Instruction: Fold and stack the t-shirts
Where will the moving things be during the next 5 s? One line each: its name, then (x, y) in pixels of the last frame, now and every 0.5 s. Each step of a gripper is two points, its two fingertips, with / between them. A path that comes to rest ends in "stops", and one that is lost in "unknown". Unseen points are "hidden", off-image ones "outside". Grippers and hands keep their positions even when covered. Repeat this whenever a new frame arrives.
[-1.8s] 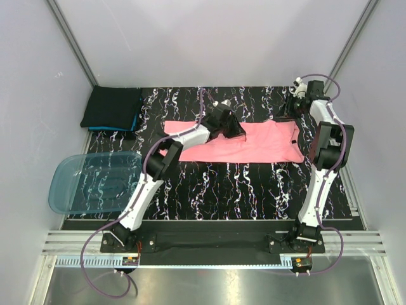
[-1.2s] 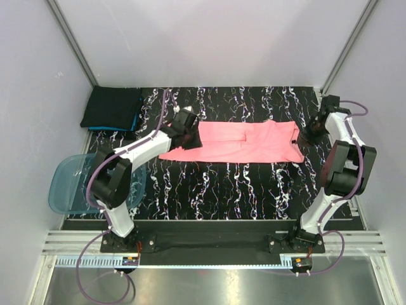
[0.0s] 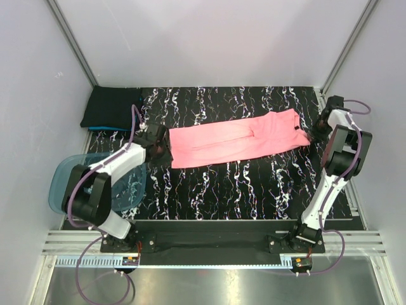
pink t-shirt: (240, 140) (243, 138) (242, 139) (238, 142) (237, 144) (236, 146) (235, 148) (236, 149) (240, 151) (247, 154) (248, 155)
robot's left gripper: (162, 163)/(170, 161) (175, 163)/(185, 160) (184, 170)/(185, 169) (189, 187)/(190, 186) (213, 195)/(220, 192) (184, 160)/(193, 159) (172, 164)/(183, 163) (177, 165)/(179, 165) (184, 179)/(184, 179) (209, 198)/(211, 198) (206, 182)/(215, 181)
robot's right gripper: (309, 141)/(311, 142) (310, 131)/(315, 135) (293, 141)/(297, 145) (290, 140)/(293, 143) (288, 126)/(291, 129) (291, 123)/(291, 123) (287, 130)/(287, 130) (287, 128)/(288, 129) (283, 119)/(284, 120) (280, 111)/(282, 114) (281, 119)/(284, 122)

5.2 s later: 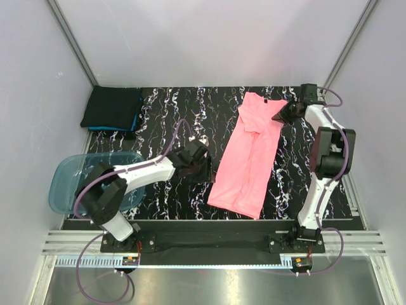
robot's left gripper: (205, 181)/(214, 181) (211, 192)/(211, 192) (209, 200)/(209, 200) (201, 188)/(208, 186) (210, 124)/(216, 122) (221, 132)/(225, 129) (227, 133)/(231, 130) (227, 132)/(231, 128) (226, 131)/(230, 128) (227, 131)/(229, 128) (226, 131)/(226, 131)
robot's right gripper: (273, 119)/(273, 119) (255, 112)/(255, 112) (237, 110)/(237, 110) (225, 104)/(229, 109) (256, 90)/(260, 94) (255, 118)/(259, 122) (256, 116)/(260, 119) stops

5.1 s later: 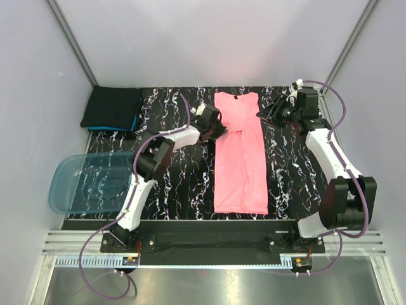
robot's left gripper: (226, 131)/(226, 131) (225, 131)/(225, 131) (225, 130)/(225, 130) (226, 130)/(226, 130) (220, 132)/(224, 129) (240, 168)/(247, 167) (239, 180)/(246, 181) (241, 194)/(247, 194) (238, 202)/(245, 203) (243, 204)/(243, 204) (245, 208)/(245, 208)
robot's right gripper: (258, 115)/(262, 118) (258, 115)/(262, 118) (253, 126)/(253, 126) (246, 133)/(246, 133) (250, 132)/(250, 132) (249, 127)/(249, 127) (244, 130)/(244, 130) stops

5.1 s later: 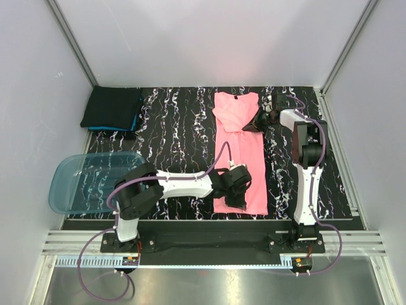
robot's left gripper: (245, 208)/(245, 208) (241, 212)/(241, 212) (240, 208)/(246, 207) (233, 181)/(239, 181) (235, 183)/(239, 183) (239, 182)/(241, 182) (240, 182)/(242, 182) (239, 183)/(239, 183) (240, 183)/(240, 183) (236, 184)/(239, 184) (216, 157)/(221, 156)

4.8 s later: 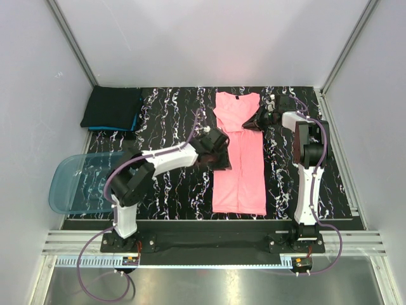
pink t-shirt: (239, 154) (239, 151) (239, 146) (239, 145) (239, 145) (239, 145) (239, 145) (239, 145) (235, 147) stops
robot's left gripper: (225, 169)/(230, 168) (201, 141)/(206, 139) (193, 131)/(199, 129) (197, 166)/(205, 165) (203, 193)/(213, 191) (212, 195)/(220, 192) (213, 197)/(217, 195) (215, 198)/(215, 198) (207, 199)/(207, 199) stops
robot's right gripper: (243, 126)/(244, 127) (240, 123)/(241, 124) (238, 113)/(240, 117) (253, 114)/(261, 122) (261, 179)/(271, 188) (260, 190)/(268, 198) (263, 193)/(265, 194) (262, 190)/(268, 197) (257, 193)/(265, 201) (253, 199)/(259, 204) (255, 202)/(257, 204)

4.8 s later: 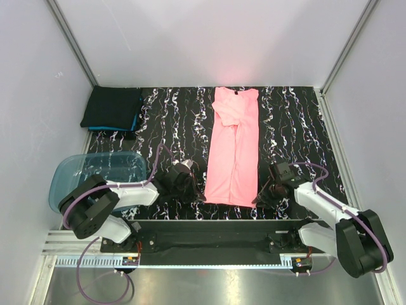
pink t-shirt: (233, 147) (233, 147) (233, 147) (233, 147) (233, 147) (233, 147) (234, 145) (234, 139) (235, 133) (235, 129) (235, 126)
robot's left gripper: (205, 199)/(205, 199) (205, 199)/(205, 199) (205, 199)/(205, 199) (205, 199)/(205, 199) (205, 198)/(205, 198) (204, 199)/(204, 199) (204, 198)/(204, 198) (204, 194)/(204, 194) (208, 166)/(208, 166) (214, 130)/(214, 130) (214, 121)/(214, 121)
robot's right gripper: (253, 202)/(255, 204) (256, 201)/(262, 206) (255, 204)/(259, 208) (254, 207)/(255, 209) (254, 203)/(259, 206) (254, 204)/(259, 207) (255, 204)/(255, 204) (257, 200)/(257, 200) (258, 172)/(258, 172) (263, 136)/(263, 136) (258, 125)/(258, 125)

